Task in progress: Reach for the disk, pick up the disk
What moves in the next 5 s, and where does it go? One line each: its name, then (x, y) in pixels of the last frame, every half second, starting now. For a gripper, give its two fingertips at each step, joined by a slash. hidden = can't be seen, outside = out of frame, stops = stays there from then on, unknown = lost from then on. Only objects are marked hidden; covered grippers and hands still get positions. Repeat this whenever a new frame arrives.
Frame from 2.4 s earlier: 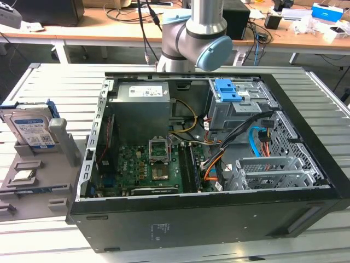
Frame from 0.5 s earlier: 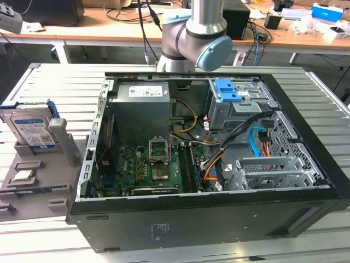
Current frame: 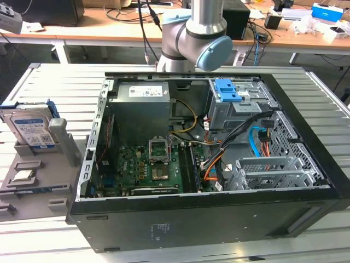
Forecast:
black robot gripper: outside outside outside outside outside (0, 107)/(9, 91) (0, 108)/(10, 93) (0, 110)/(11, 95) (1, 112)/(12, 96) (4, 115)/(16, 100) (8, 118)/(20, 104)

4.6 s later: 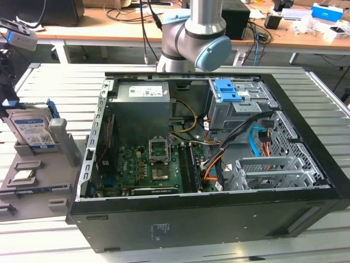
black robot gripper: (5, 116)/(16, 101) (9, 119)/(20, 104) (12, 122)/(23, 107) (14, 125)/(25, 110) (15, 124)/(23, 112) (16, 124)/(21, 114) (17, 124)/(20, 115) (17, 124)/(20, 115) (16, 123)/(20, 114) (14, 120)/(18, 111) (13, 117)/(16, 108)

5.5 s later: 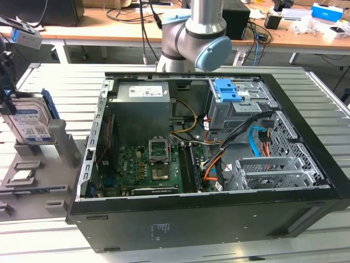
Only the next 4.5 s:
hard disk in blue caddy: (30, 118) (29, 115) (28, 113) (26, 110) (25, 107) (24, 104) (22, 97) (19, 90) (17, 82) (14, 75)
black robot gripper: (11, 114)/(15, 105) (9, 111)/(13, 102) (7, 108)/(11, 100) (6, 106)/(10, 97) (4, 102)/(8, 94) (3, 100)/(7, 91) outside outside outside outside

